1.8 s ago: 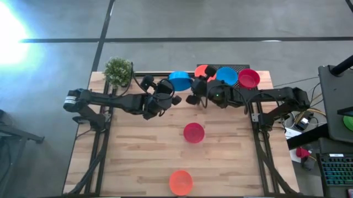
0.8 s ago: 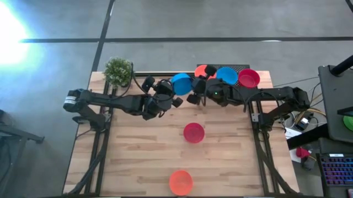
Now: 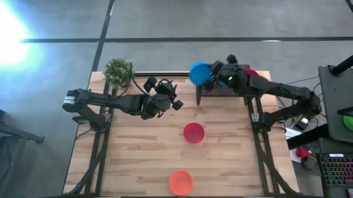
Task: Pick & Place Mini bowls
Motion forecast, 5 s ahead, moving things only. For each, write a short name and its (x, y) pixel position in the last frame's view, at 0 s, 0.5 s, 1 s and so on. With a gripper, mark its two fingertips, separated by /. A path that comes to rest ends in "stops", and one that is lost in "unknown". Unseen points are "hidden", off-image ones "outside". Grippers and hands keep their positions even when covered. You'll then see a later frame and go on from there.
blue mini bowl: (200, 73) (222, 67) (226, 71) (226, 73) (226, 75) stops
robot's right gripper: (208, 65)/(208, 65) (230, 63)/(230, 63) (234, 68)/(234, 68) (234, 69)/(234, 69) (233, 66)/(236, 65) (234, 70)/(238, 69) (235, 68)/(238, 66) (237, 68)/(238, 68) (238, 68)/(238, 68) (235, 72)/(235, 72) (227, 95)/(227, 95)

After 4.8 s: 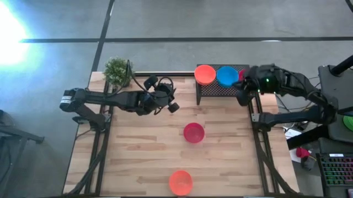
magenta mini bowl: (194, 133) (194, 133) (194, 133) (194, 133) (194, 133) (194, 133) (194, 133) (194, 133) (194, 133) (198, 134) (211, 107)
robot's left gripper: (172, 84)/(175, 88) (171, 85)/(174, 89) (168, 85)/(171, 89) (168, 86)/(171, 90) stops
robot's right gripper: (232, 84)/(232, 84) (219, 110)/(219, 110) (209, 118)/(209, 118) (203, 123)/(205, 119) (202, 123)/(204, 119) (202, 123)/(204, 118) (202, 122)/(205, 119) (198, 128)/(202, 125) (200, 129)/(202, 128) (202, 130)/(202, 130) (216, 106)/(216, 106)

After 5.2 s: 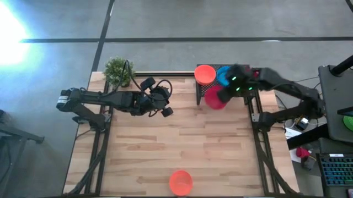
magenta mini bowl: (216, 97) (239, 74) (244, 74) (249, 73) (249, 75) (250, 77) stops
robot's left gripper: (168, 89)/(170, 93) (168, 89)/(170, 93) (168, 89)/(170, 93) (168, 89)/(170, 93) (168, 89)/(170, 93) (168, 89)/(170, 93) (168, 89)/(170, 93) (170, 93)/(172, 97) (171, 114)/(171, 119) (167, 127)/(166, 131) (166, 138)/(164, 143)
robot's right gripper: (222, 95)/(222, 95) (246, 74)/(246, 74) (256, 72)/(256, 72) (260, 73)/(260, 73) (259, 74)/(259, 74) (256, 74)/(261, 74) (257, 69)/(262, 68) (256, 70)/(256, 70) (258, 78)/(258, 78) (261, 89)/(261, 89) (261, 88)/(261, 88)

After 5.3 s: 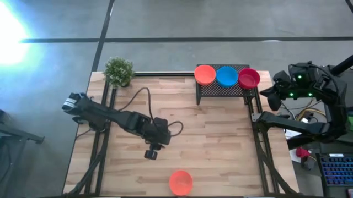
orange mini bowl: (181, 183) (181, 183) (181, 183) (181, 183) (181, 183) (180, 180) (185, 155) (187, 128) (185, 109) (183, 91) (182, 85)
robot's left gripper: (165, 142)/(164, 147) (170, 155)/(169, 160) (178, 169)/(178, 173) (176, 168)/(177, 172) (176, 170)/(177, 174) (176, 172)/(176, 172) (183, 150)/(183, 150) (175, 109)/(175, 109) (172, 88)/(172, 88) (171, 82)/(171, 82) (171, 79)/(171, 79)
robot's right gripper: (259, 93)/(259, 93) (259, 96)/(259, 96) (259, 97)/(259, 97) (259, 98)/(259, 98) (259, 98)/(259, 98) (259, 99)/(259, 99) (257, 98)/(257, 98) (244, 93)/(244, 93) (229, 91)/(229, 91) (207, 89)/(207, 88) (192, 83)/(192, 77)

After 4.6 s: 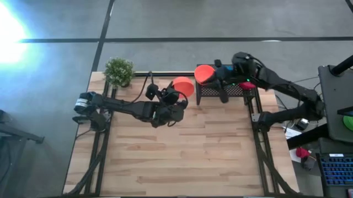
orange mini bowl: (183, 87) (182, 85) (181, 83) (182, 83) (183, 83) (187, 79) (200, 65) (203, 69) (205, 72) stops
robot's right gripper: (203, 87)/(202, 85) (191, 82)/(190, 77) (186, 79)/(186, 74) (187, 79)/(187, 74) (187, 75)/(187, 75) (189, 70)/(189, 70) (208, 57)/(208, 57) (210, 65)/(210, 65) (210, 65)/(210, 65) (210, 58)/(212, 55) (211, 68)/(213, 66)

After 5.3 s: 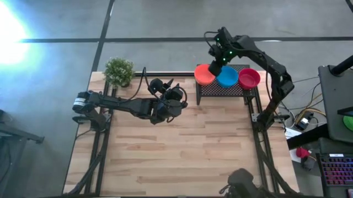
robot's left gripper: (173, 79)/(178, 83) (173, 79)/(173, 80) (155, 80)/(155, 80) (135, 88)/(135, 88) (121, 92)/(121, 92) (116, 93)/(116, 93) (125, 98)/(125, 98) (135, 104)/(135, 104) (140, 108)/(140, 108) stops
robot's right gripper: (211, 68)/(213, 66) (216, 64)/(216, 64) (229, 81)/(229, 81) (242, 98)/(242, 98) (259, 100)/(259, 100) (266, 97)/(266, 97) (256, 98)/(256, 98) (239, 102)/(239, 102) (228, 107)/(228, 107) (224, 110)/(224, 110) (223, 111)/(223, 111)

